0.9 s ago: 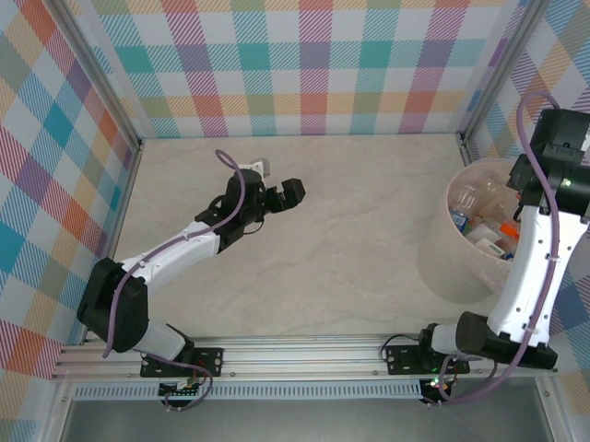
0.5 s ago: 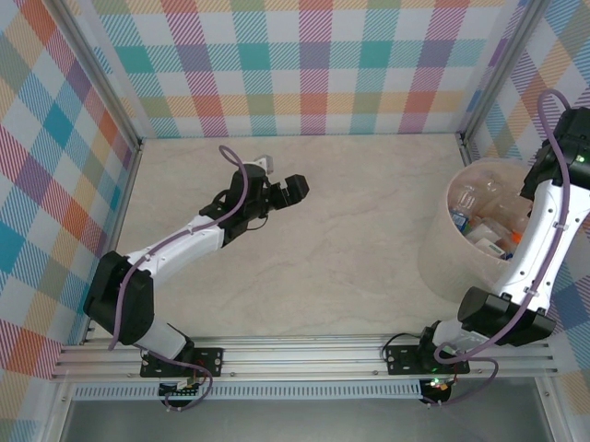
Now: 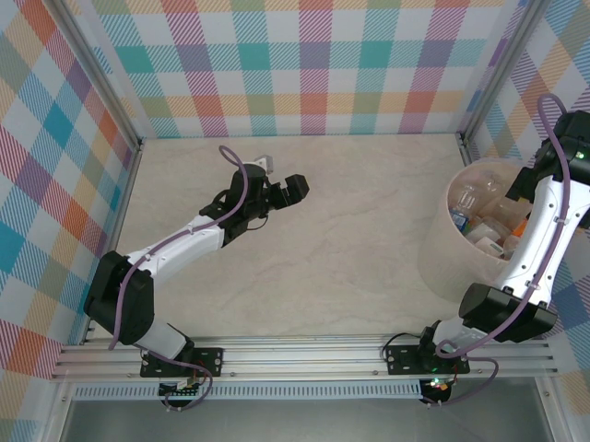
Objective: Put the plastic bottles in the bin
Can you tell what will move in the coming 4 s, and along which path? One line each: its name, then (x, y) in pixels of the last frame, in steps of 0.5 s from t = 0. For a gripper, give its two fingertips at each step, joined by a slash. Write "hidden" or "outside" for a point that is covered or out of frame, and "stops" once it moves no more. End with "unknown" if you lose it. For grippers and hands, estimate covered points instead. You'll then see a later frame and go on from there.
translucent pink bin: (495, 229) (495, 229) (495, 229) (495, 229) (496, 229) (500, 229) (504, 230) (510, 231) (513, 232)
clear plastic bottle with orange label: (522, 232) (520, 236) (522, 238) (523, 240) (525, 241) (527, 242) (530, 242) (536, 242) (537, 242)
robot's left gripper: (277, 192)/(303, 183) (277, 192)/(303, 183) (274, 197)/(301, 187) (262, 194)/(290, 183) (193, 203)/(224, 185) (145, 235)/(175, 217) (174, 229)/(205, 222) (180, 224)/(211, 218) (179, 221)/(210, 215)
robot's right gripper: (530, 199)/(578, 217) (510, 209)/(542, 226) (467, 184)/(499, 200) (439, 152)/(479, 164) (351, 167)/(381, 161) (358, 206)/(388, 200) (374, 220)/(402, 216) (379, 211)/(407, 207) (384, 221)/(413, 218)

